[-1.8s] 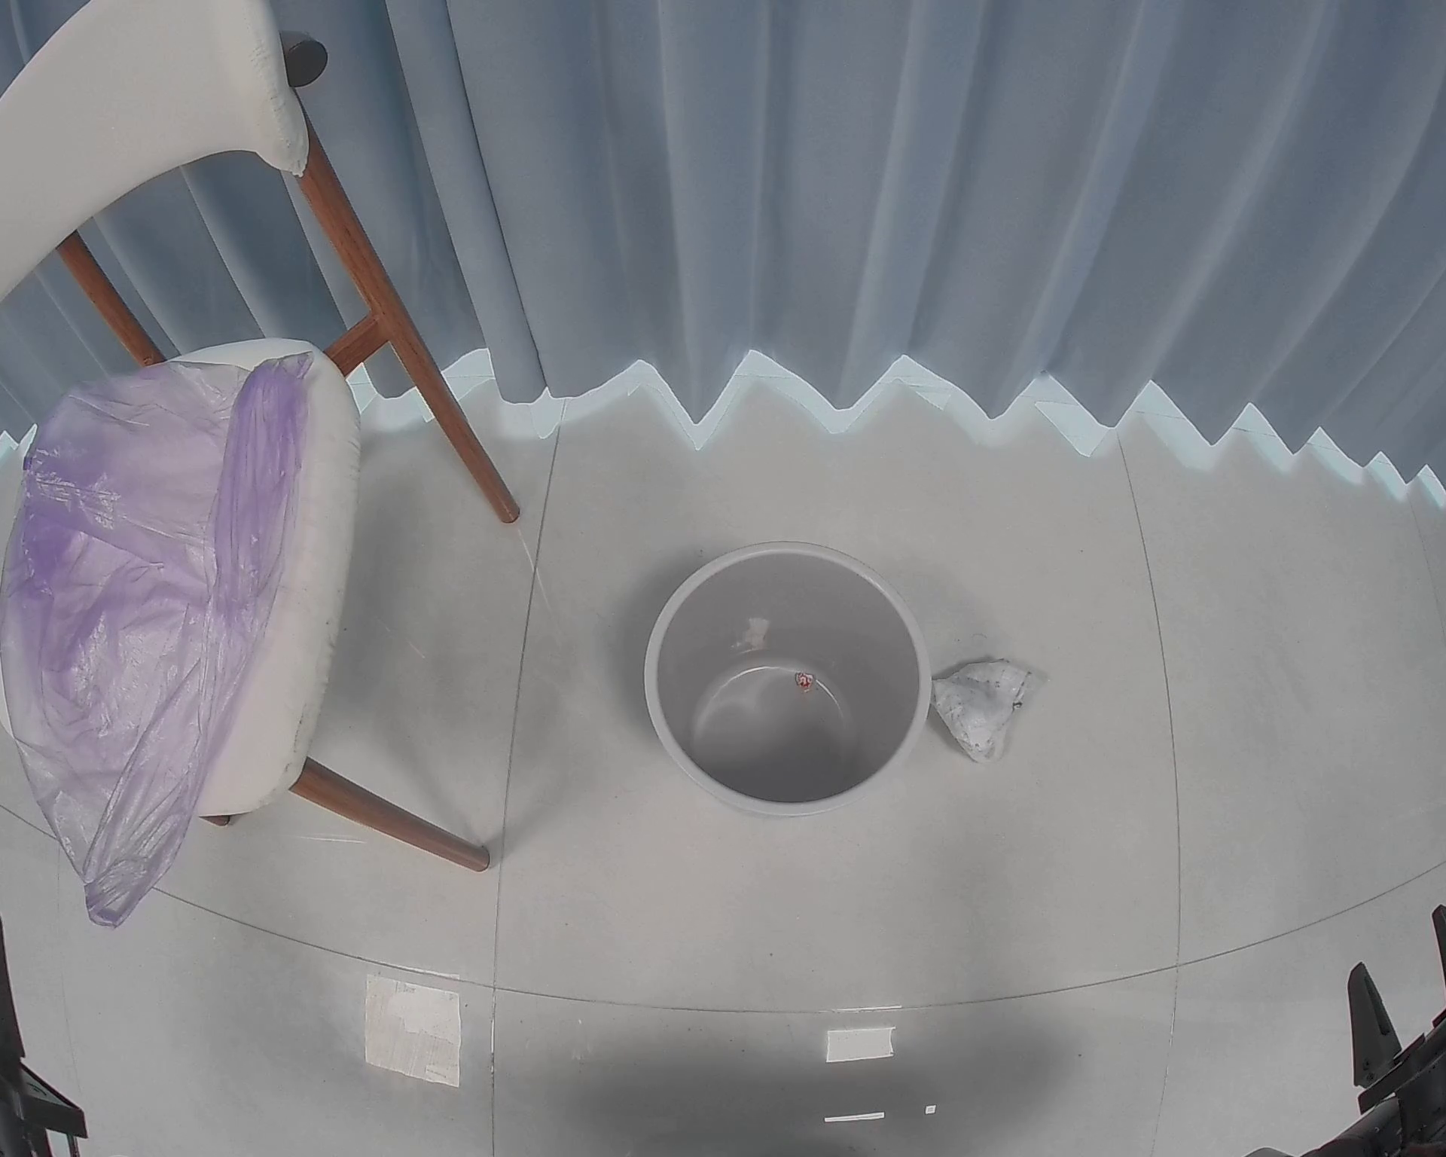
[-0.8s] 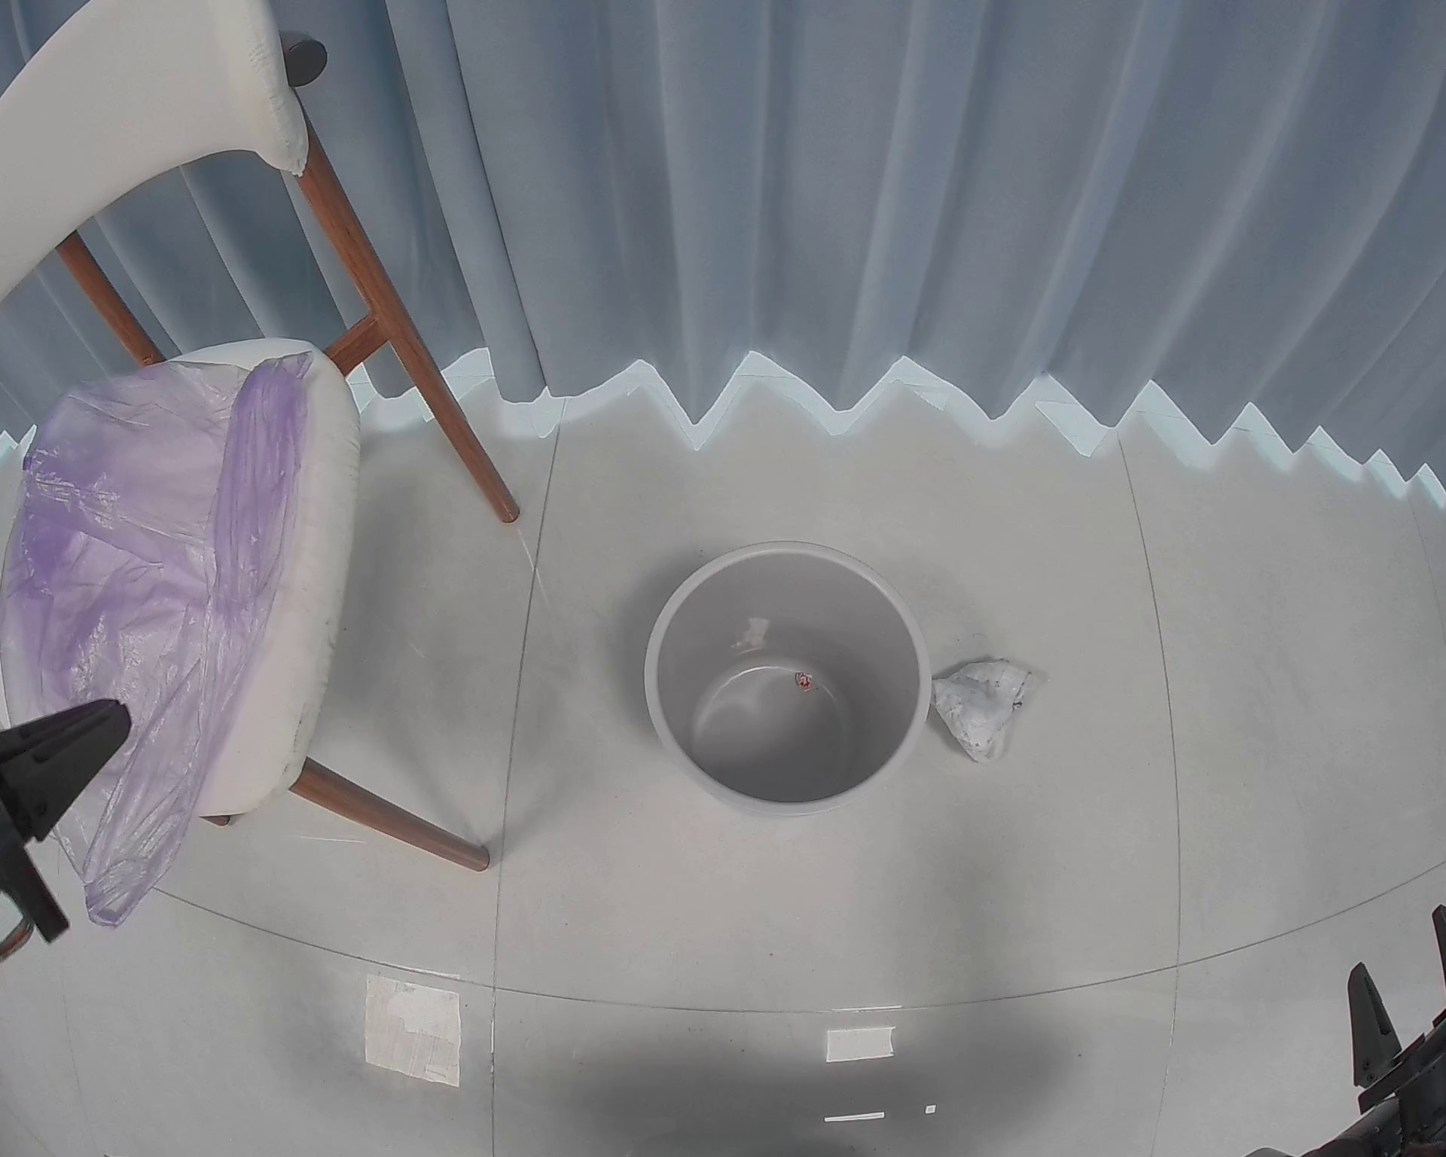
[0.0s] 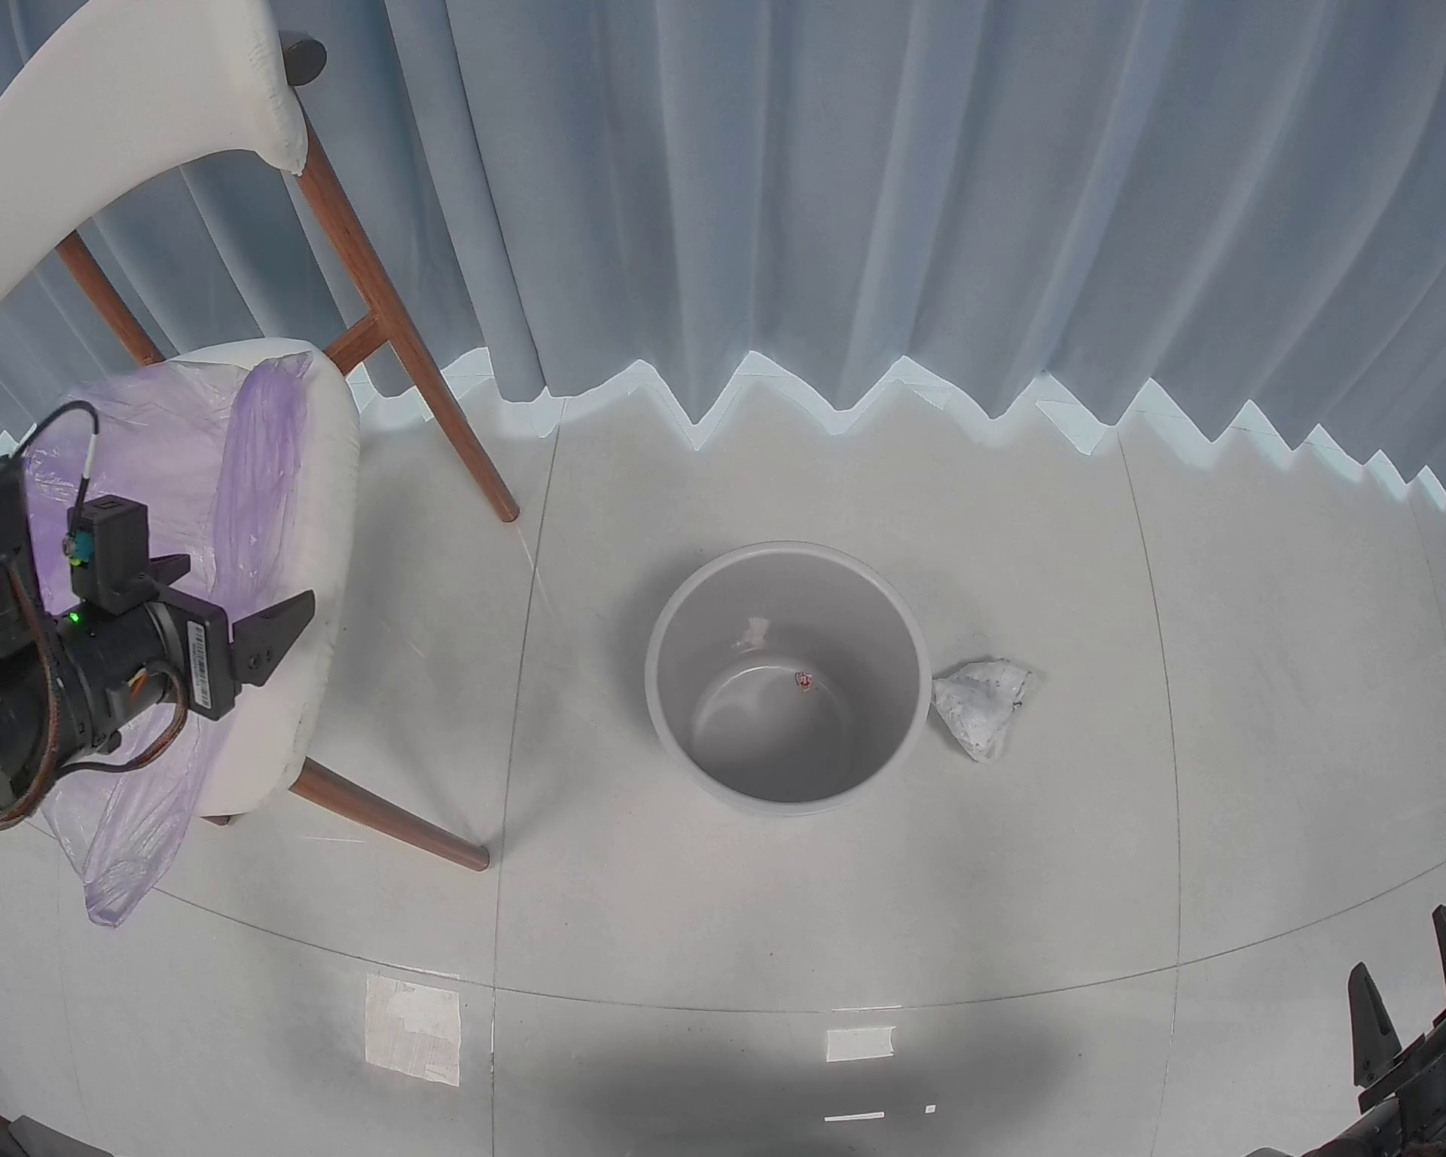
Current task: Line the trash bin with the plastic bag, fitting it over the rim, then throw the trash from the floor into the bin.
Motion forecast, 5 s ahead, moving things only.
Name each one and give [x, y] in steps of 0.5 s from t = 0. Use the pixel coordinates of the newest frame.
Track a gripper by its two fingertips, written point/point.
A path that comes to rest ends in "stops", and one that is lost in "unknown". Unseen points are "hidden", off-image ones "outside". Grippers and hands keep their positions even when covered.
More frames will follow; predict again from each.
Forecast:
purple plastic bag: [154, 599] [154, 599] [158, 601] [220, 591] [339, 588] [534, 655] [686, 743] [678, 661] [691, 648] [719, 702] [749, 780]
grey round trash bin: [786, 678] [786, 678] [786, 678] [786, 678] [786, 678] [786, 678] [786, 678] [786, 678] [786, 678] [790, 740] [793, 797]
robot's left gripper: [191, 563]/[307, 602] [207, 585]/[322, 619] [235, 599]/[241, 600] [267, 555]/[273, 557] [397, 564]/[404, 568] [616, 676]/[624, 684] [672, 579]/[680, 582] [611, 472]/[617, 475] [713, 564]/[719, 568] [753, 600]/[760, 604] [804, 719]/[812, 724]

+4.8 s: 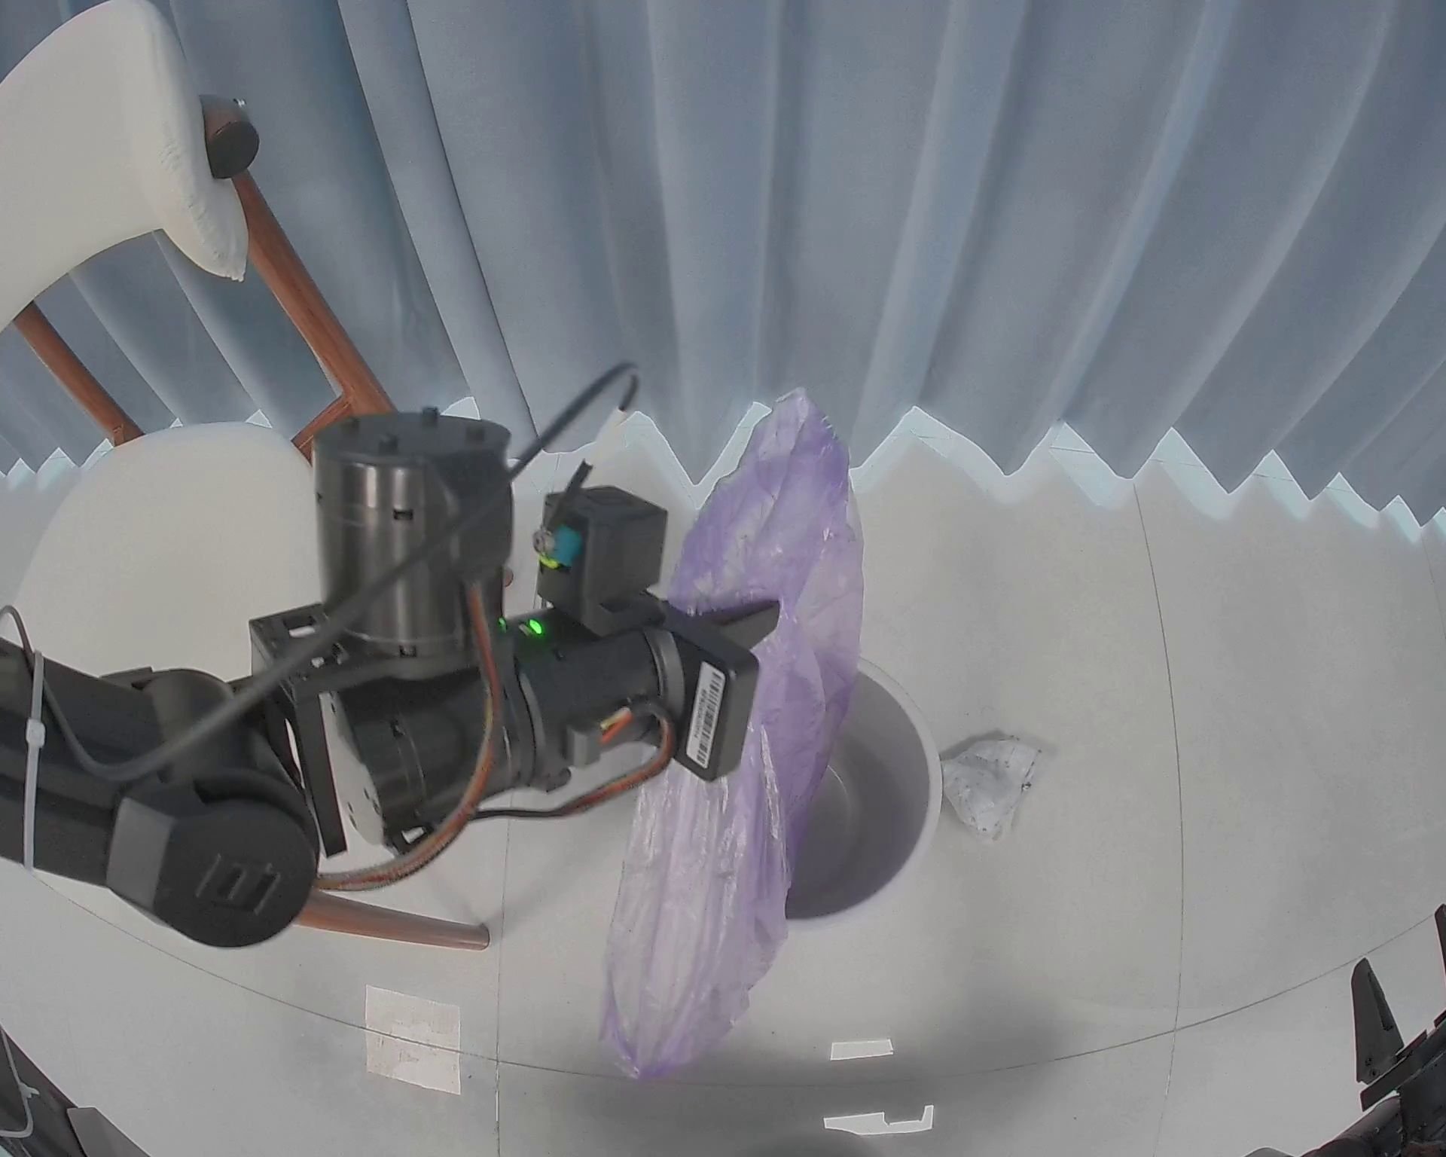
purple plastic bag: [737, 741] [756, 821] [735, 829] [730, 820] [733, 819] [737, 825] [741, 830] [750, 832] stops
robot's left gripper: [765, 612]/[773, 616] [779, 852]/[786, 858] [707, 834]/[714, 840] [716, 813]/[722, 819] [723, 818]/[730, 824] [721, 839]/[728, 845] [709, 846]/[716, 852] [715, 814]/[721, 820] [723, 798]/[729, 804] [739, 811]/[745, 816] [743, 826]/[750, 832]
robot's right gripper: [1364, 965]/[1438, 918] [1353, 976]/[1433, 918] [1391, 942]/outside [1353, 807]/[1383, 777] [1040, 735]/[1120, 730] [925, 560]/[935, 560] [833, 598]/[838, 595] [835, 798]/[839, 794] [962, 686]/[966, 683] [1019, 726]/[1039, 731] [914, 697]/[1017, 743]

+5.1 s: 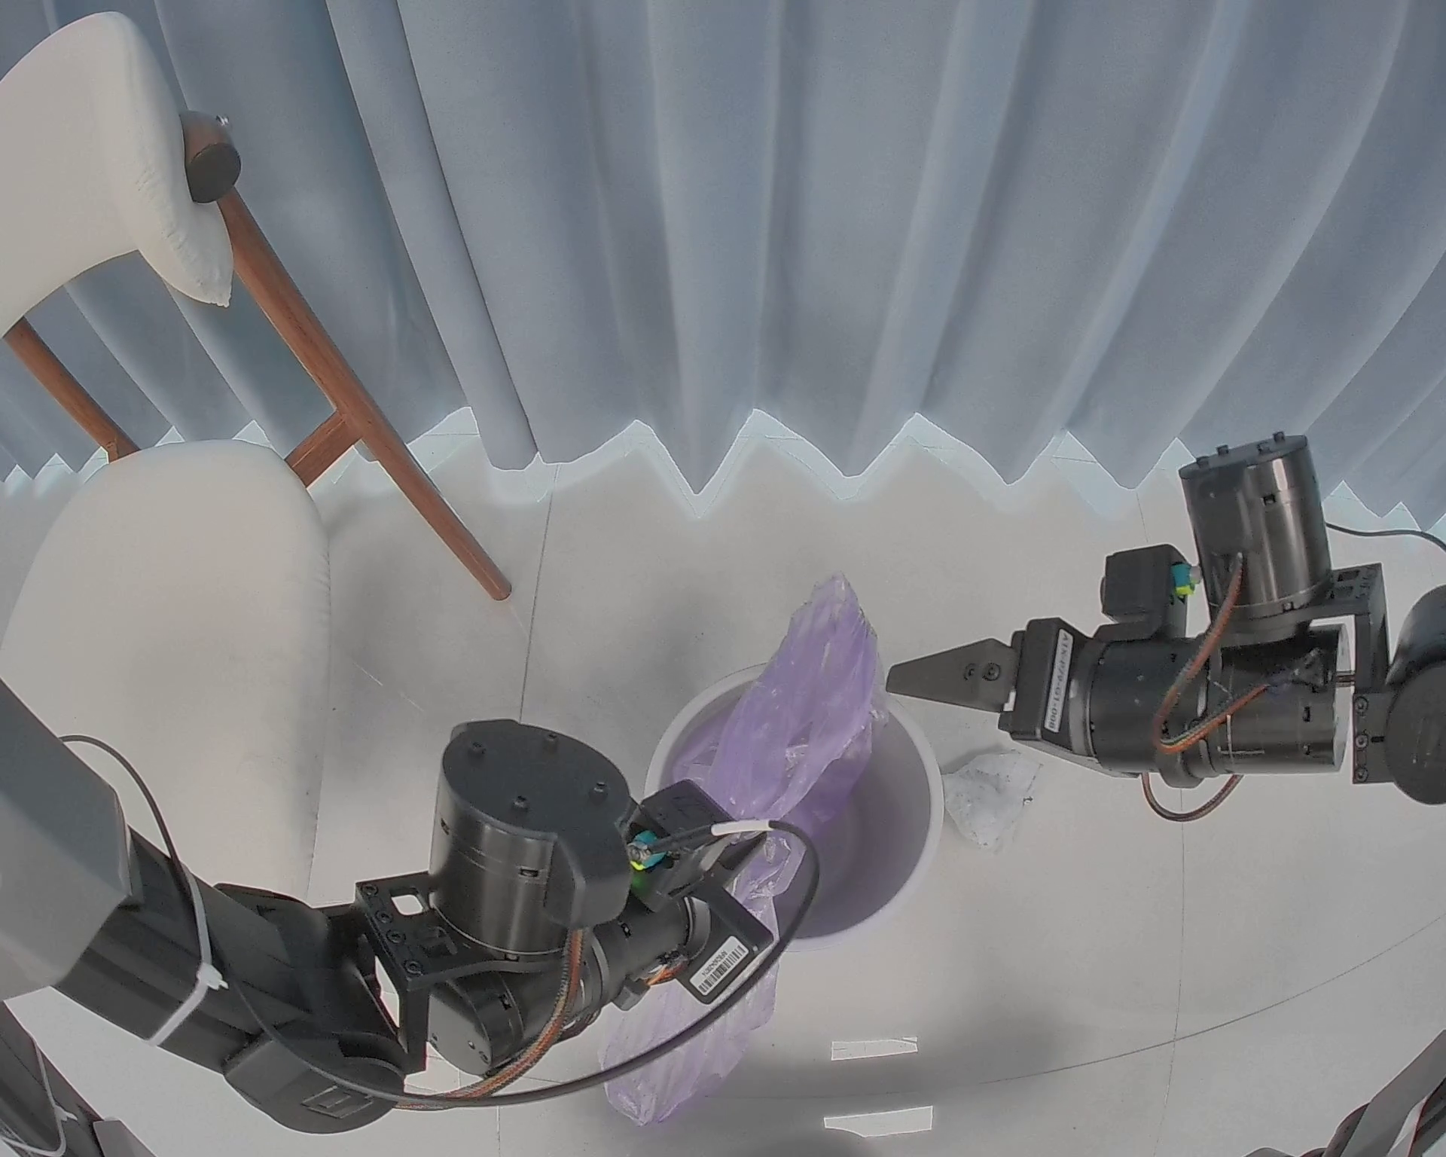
purple plastic bag: [759, 832] [764, 838] [768, 838] [772, 839] [770, 842] [765, 845] [773, 850] [784, 856] [797, 838] [811, 802] [836, 732]
robot's left gripper: [749, 830]/[755, 835] [763, 841]/[769, 847] [762, 842]/[769, 847] [763, 846]/[769, 852] [662, 770]/[793, 885] [548, 785]/[679, 900] [596, 806]/[716, 915] [649, 839]/[656, 844] [671, 742]/[678, 744] [691, 686]/[697, 686] [682, 649]/[688, 647]
robot's right gripper: [898, 690]/[1008, 730] [829, 689]/[949, 713] [827, 755]/[948, 764] [881, 759]/[888, 759] [902, 748]/[909, 748] [913, 748]/[920, 749] [922, 725]/[929, 725] [955, 753]/[961, 752] [993, 728]/[998, 727] [963, 693]/[968, 693] [980, 618]/[984, 619]

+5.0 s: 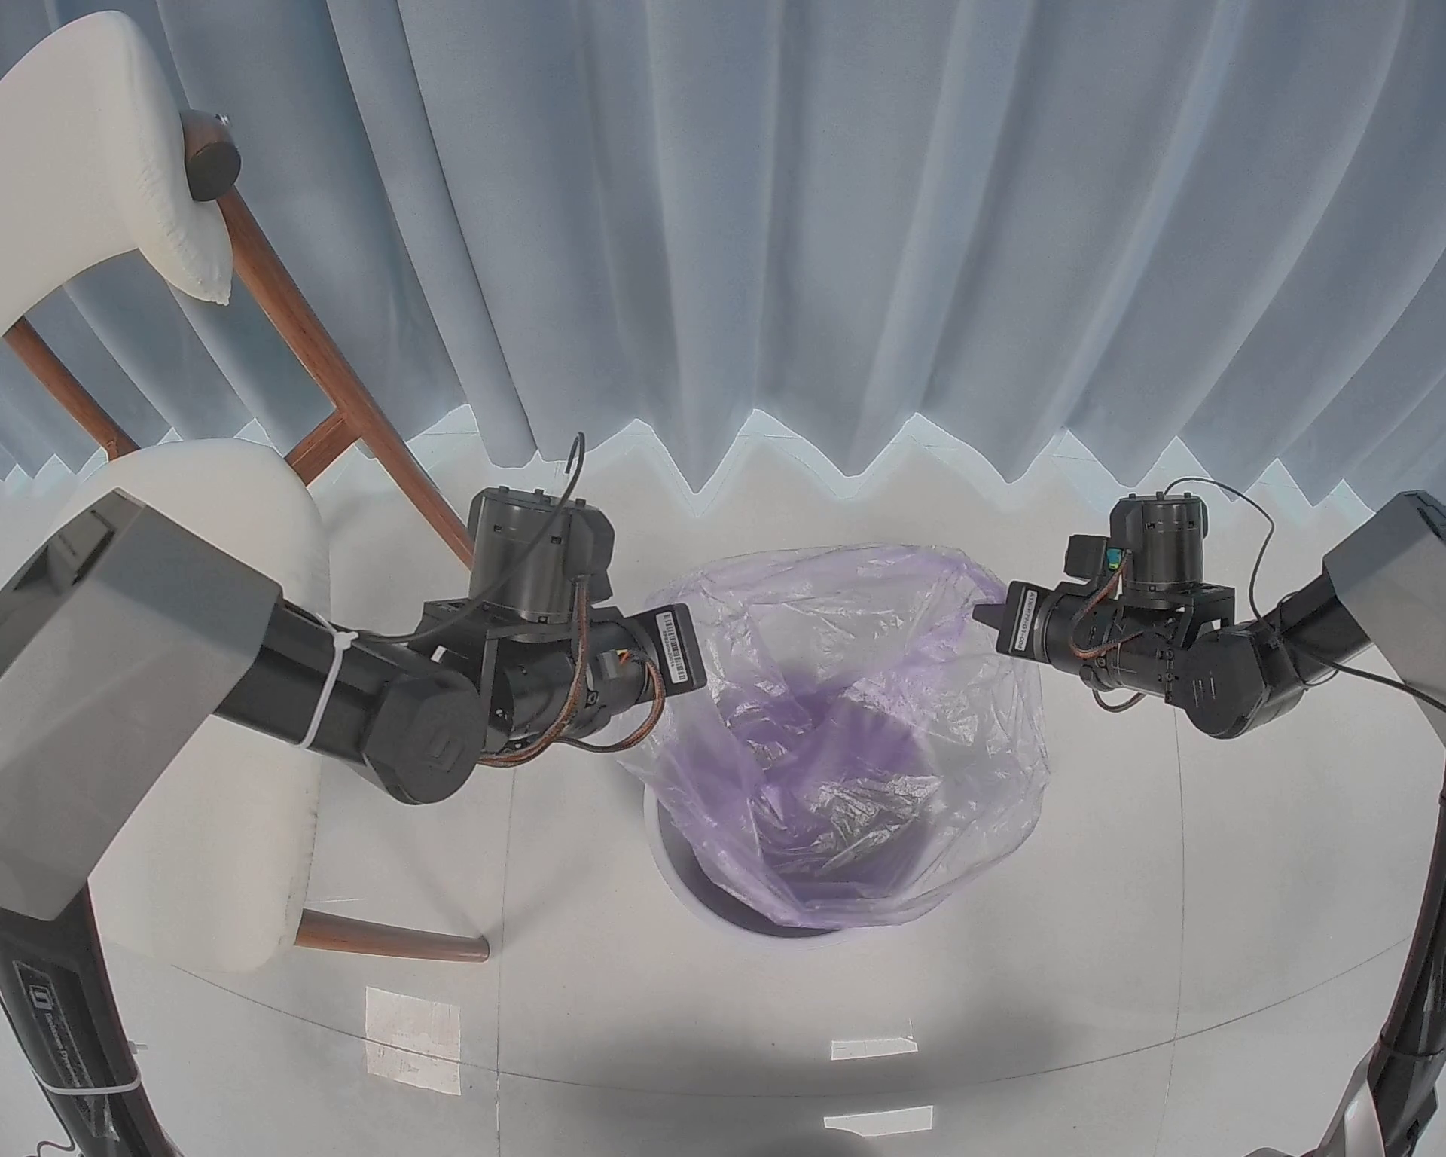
purple plastic bag: [836, 732] [827, 728] [822, 733] [818, 739] [813, 740] [808, 741] [807, 741] [805, 752] [810, 800] [813, 840] [813, 840]
robot's left gripper: [682, 649]/[688, 647] [662, 670]/[667, 668] [612, 682]/[617, 681] [626, 682]/[632, 681] [563, 633]/[665, 599] [527, 759]/[633, 706] [570, 785]/[676, 724] [643, 794]/[671, 781] [612, 931]/[618, 930] [608, 956]/[614, 957] [602, 965]/[608, 966]
robot's right gripper: [980, 618]/[984, 619] [959, 617]/[964, 618] [945, 652]/[950, 653] [931, 597]/[1005, 624] [1010, 686]/[1082, 735] [989, 738]/[1062, 792] [958, 747]/[1030, 800] [983, 780]/[988, 784] [987, 851]/[991, 853] [985, 893]/[990, 894] [971, 893]/[976, 894]

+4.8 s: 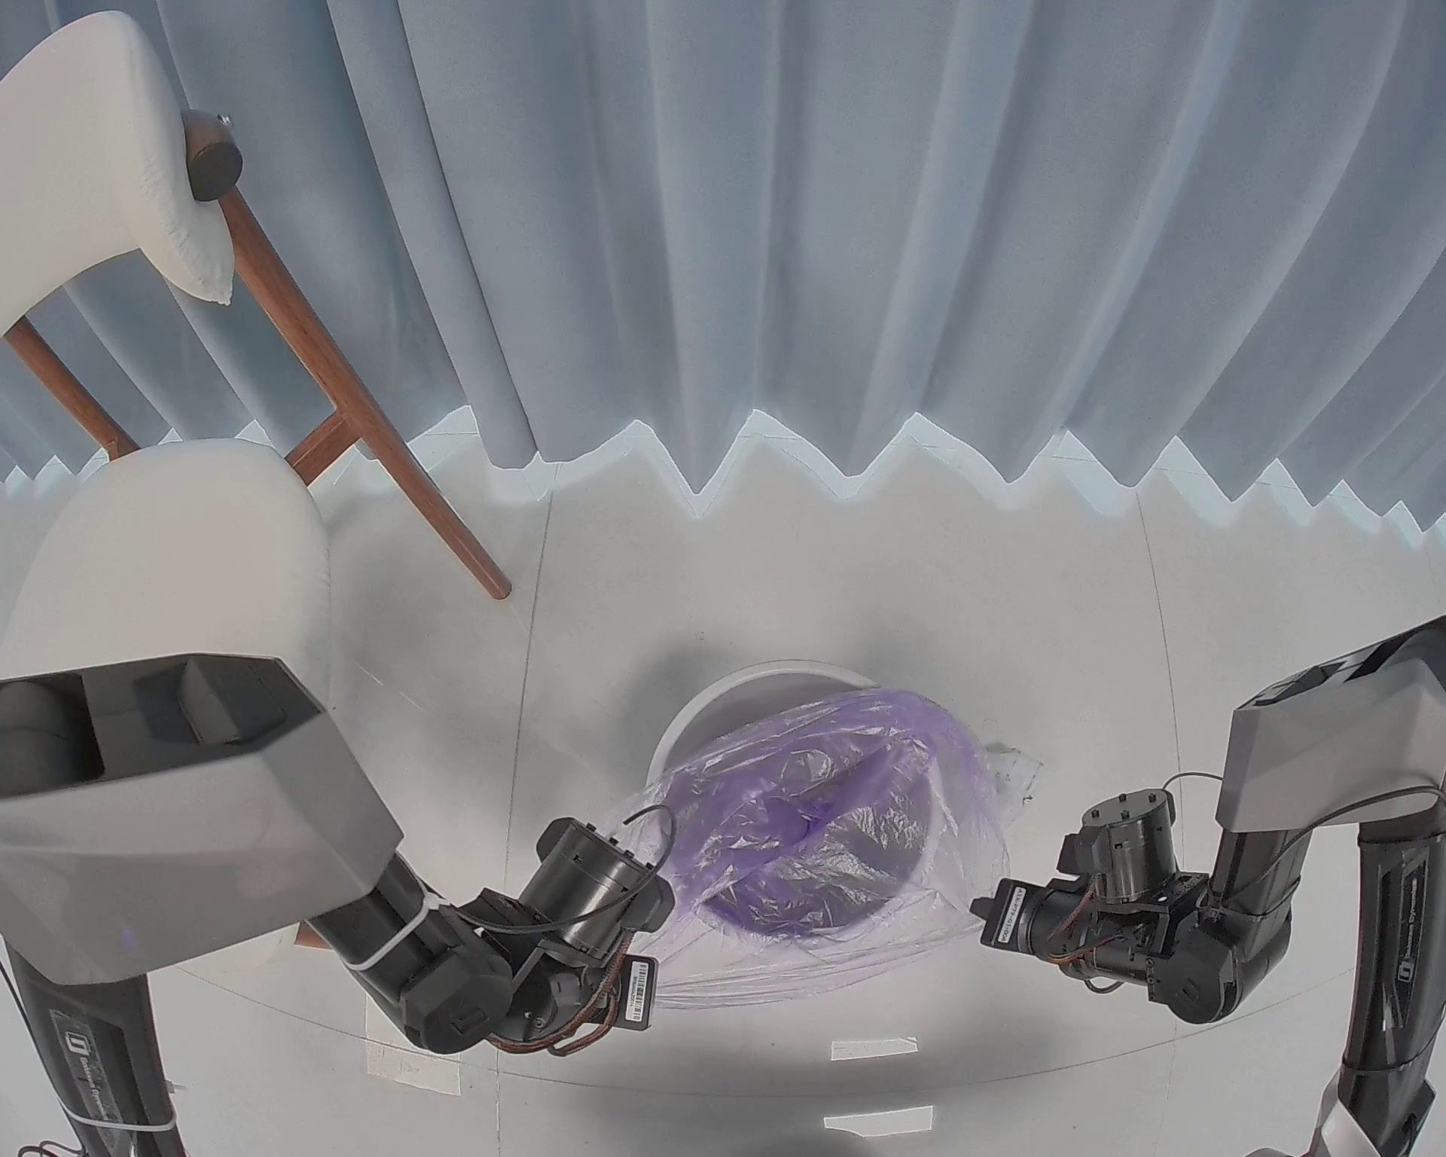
purple plastic bag: [813, 850] [813, 825] [811, 829] [807, 829] [807, 829] [807, 829] [806, 824] [803, 794] [795, 774] [791, 782] [792, 800]
robot's left gripper: [602, 973]/[608, 975] [606, 943]/[612, 943] [549, 929]/[661, 942] [511, 883]/[635, 903] [574, 751]/[687, 778] [579, 760]/[689, 788] [627, 775]/[660, 784] [645, 740]/[650, 742] [618, 664]/[623, 665] [614, 695]/[619, 695] [615, 741]/[619, 741]
robot's right gripper: [979, 909]/[984, 911] [970, 865]/[975, 865] [943, 861]/[1023, 867] [994, 806]/[1070, 809] [977, 718]/[1046, 713] [946, 705]/[1014, 696] [940, 708]/[1004, 700] [951, 683]/[955, 683] [940, 614]/[944, 614] [939, 609]/[943, 609] [938, 664]/[942, 664]

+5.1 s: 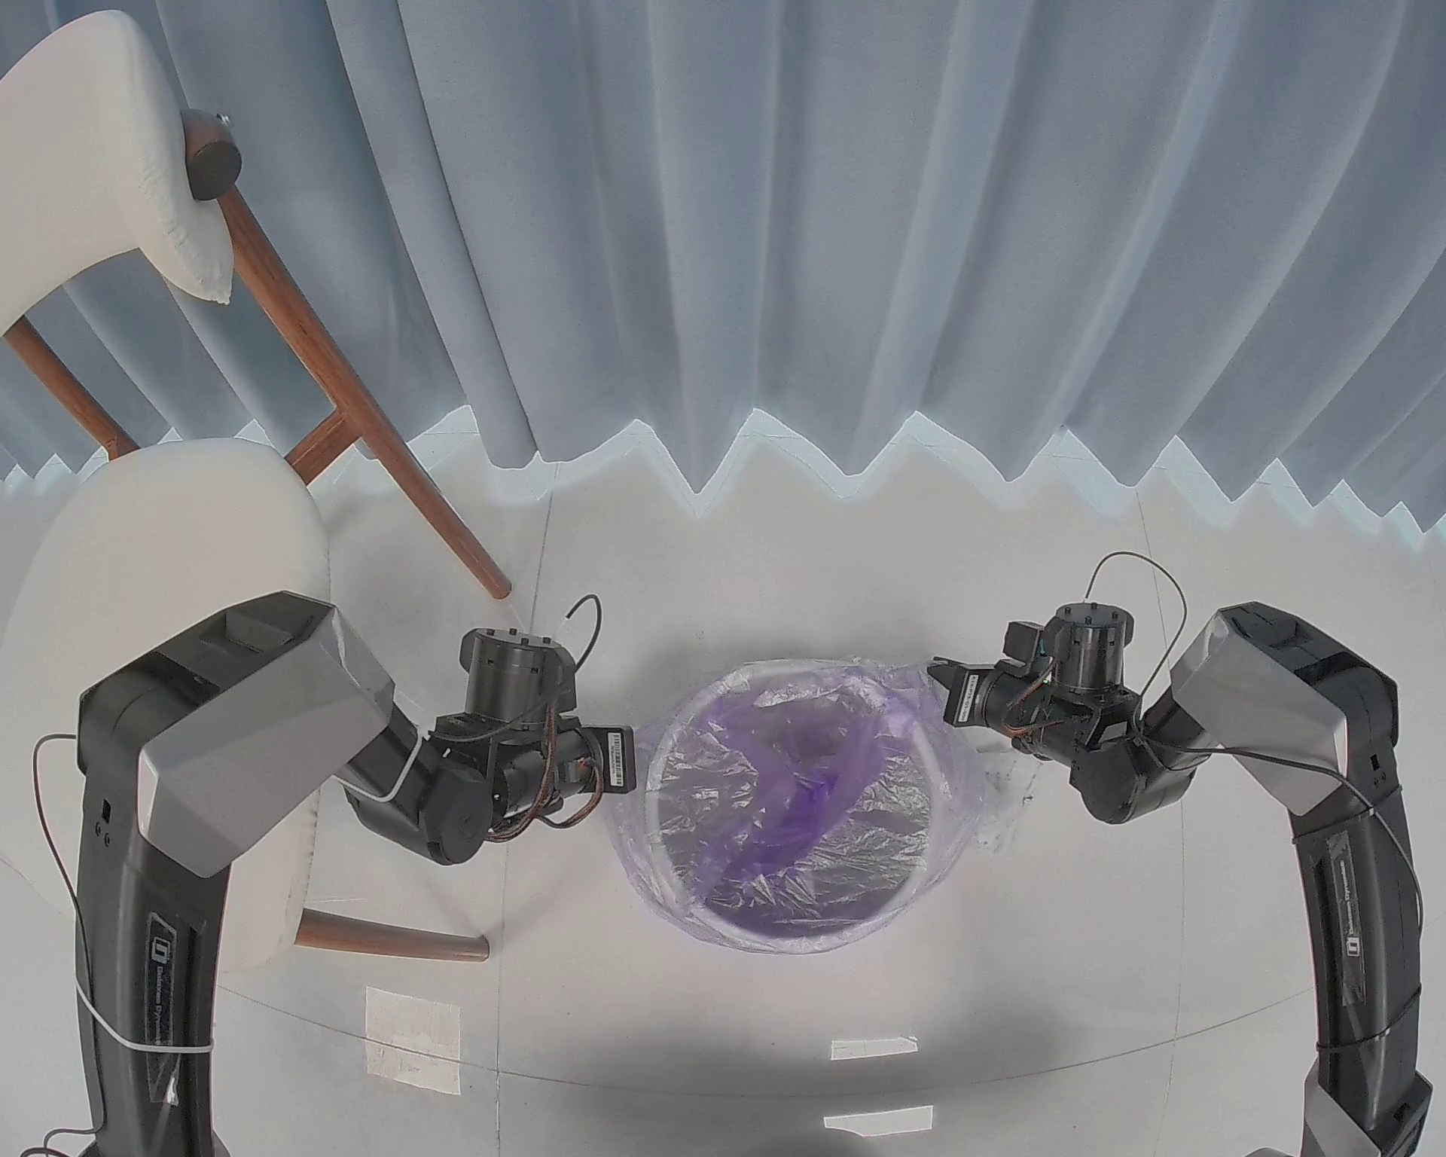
purple plastic bag: [793, 802] [793, 798] [793, 798] [793, 768] [793, 714] [793, 710] [793, 710] [789, 725] [739, 705] [763, 742] [768, 739]
grey round trash bin: [793, 807] [793, 807] [793, 807] [793, 775] [791, 716] [791, 712] [791, 712] [776, 723] [732, 705] [747, 734] [752, 734]
robot's left gripper: [610, 740]/[615, 740] [539, 730]/[640, 733] [441, 753]/[552, 759] [435, 869]/[546, 887] [520, 750]/[642, 757] [596, 661]/[709, 661] [623, 702]/[724, 705] [642, 681]/[656, 681] [578, 655]/[593, 654] [558, 693]/[573, 690] [559, 683]/[574, 680]
robot's right gripper: [939, 669]/[943, 669] [937, 661]/[1006, 665] [1016, 748]/[1084, 757] [1067, 807]/[1139, 818] [1047, 823]/[1126, 827] [1061, 808]/[1139, 813] [1069, 796]/[1145, 804] [1075, 792]/[1149, 804] [1088, 771]/[1137, 821] [1057, 711]/[1074, 788] [1053, 626]/[1061, 709]

